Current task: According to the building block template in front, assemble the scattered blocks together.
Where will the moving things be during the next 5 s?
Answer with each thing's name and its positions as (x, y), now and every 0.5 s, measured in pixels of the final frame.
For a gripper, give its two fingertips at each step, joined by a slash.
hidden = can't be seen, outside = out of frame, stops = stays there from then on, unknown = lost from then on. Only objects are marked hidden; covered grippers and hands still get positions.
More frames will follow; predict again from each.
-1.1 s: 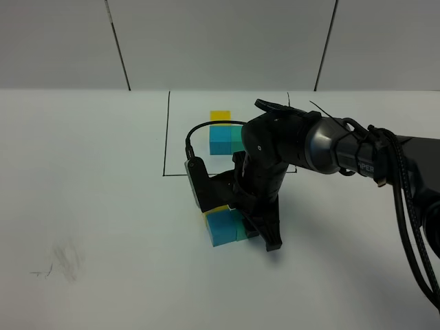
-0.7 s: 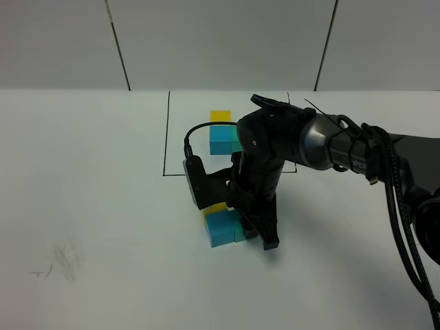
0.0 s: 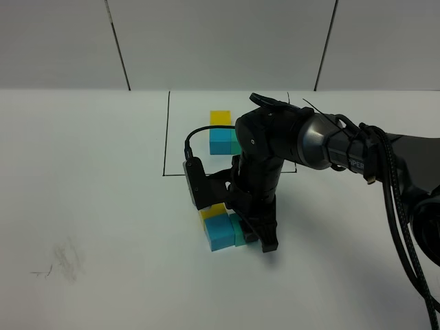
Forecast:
black robot gripper: (250, 240)/(243, 218) (249, 239)/(242, 217) (249, 239)/(242, 217) (253, 245)/(242, 211) (298, 199)/(288, 166) outside outside outside outside outside outside

